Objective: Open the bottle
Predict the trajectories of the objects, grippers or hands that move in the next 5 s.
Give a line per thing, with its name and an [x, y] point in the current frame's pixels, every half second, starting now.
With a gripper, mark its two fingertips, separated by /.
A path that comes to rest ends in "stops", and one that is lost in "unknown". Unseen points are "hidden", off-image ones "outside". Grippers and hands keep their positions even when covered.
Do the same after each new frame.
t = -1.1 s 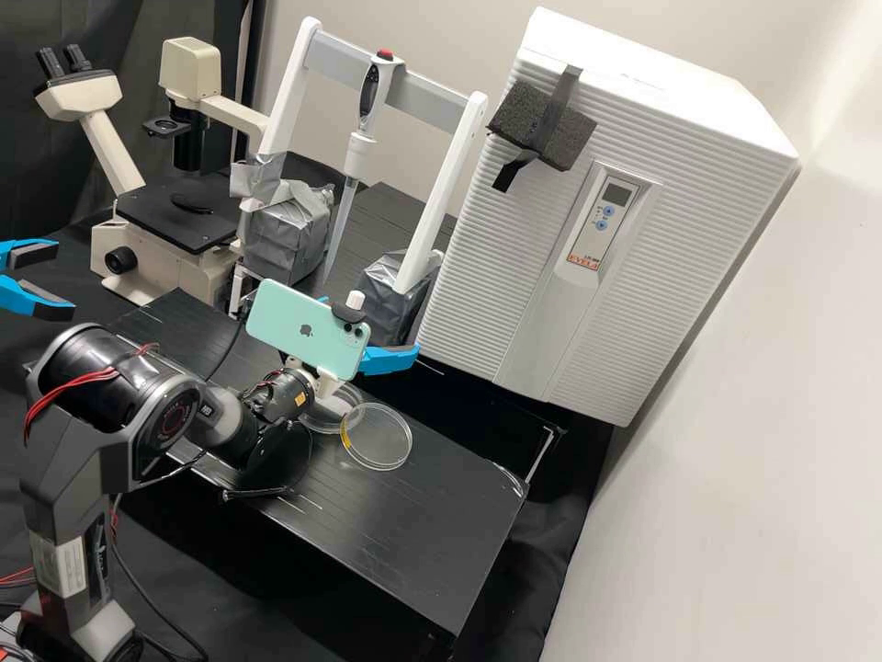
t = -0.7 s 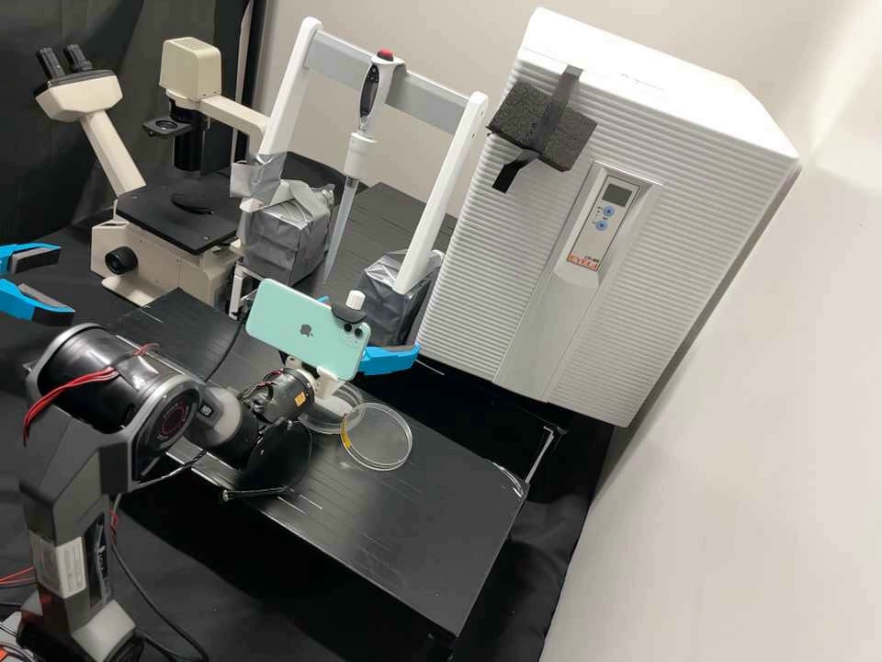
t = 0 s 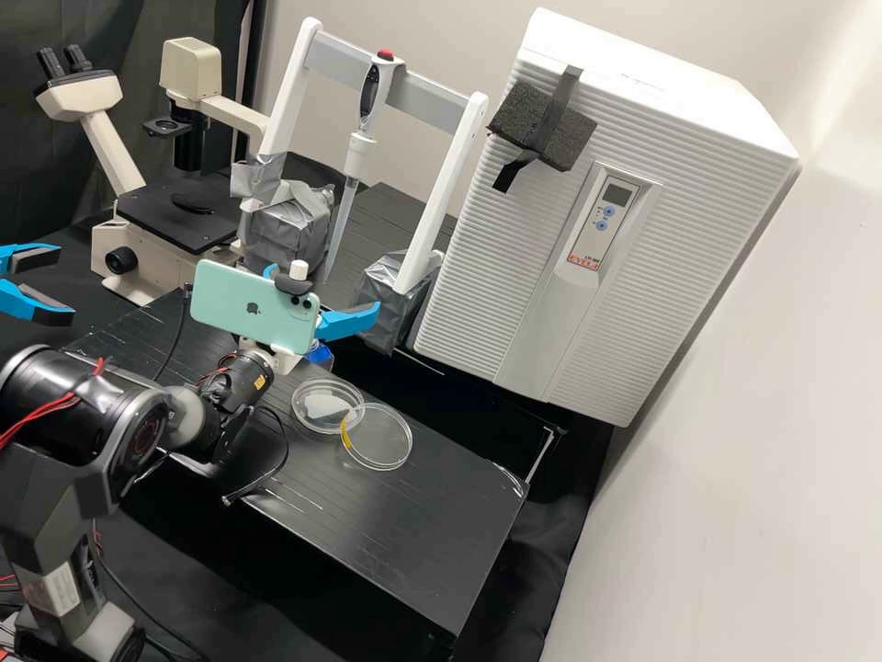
white bottle cap: hidden hidden [307, 326] [307, 326] [307, 326] [307, 326] [307, 326] [308, 325] [310, 318] [313, 304] [302, 301]
robot's right gripper: [381, 313]/[260, 265] [368, 333]/[252, 288] [364, 340]/[249, 297] [329, 317]/[295, 304] [327, 316]/[292, 304] [327, 316]/[292, 304] [327, 316]/[292, 304] [330, 317]/[295, 305] [330, 317]/[295, 305] [333, 302]/[298, 289] [328, 293]/[291, 280]

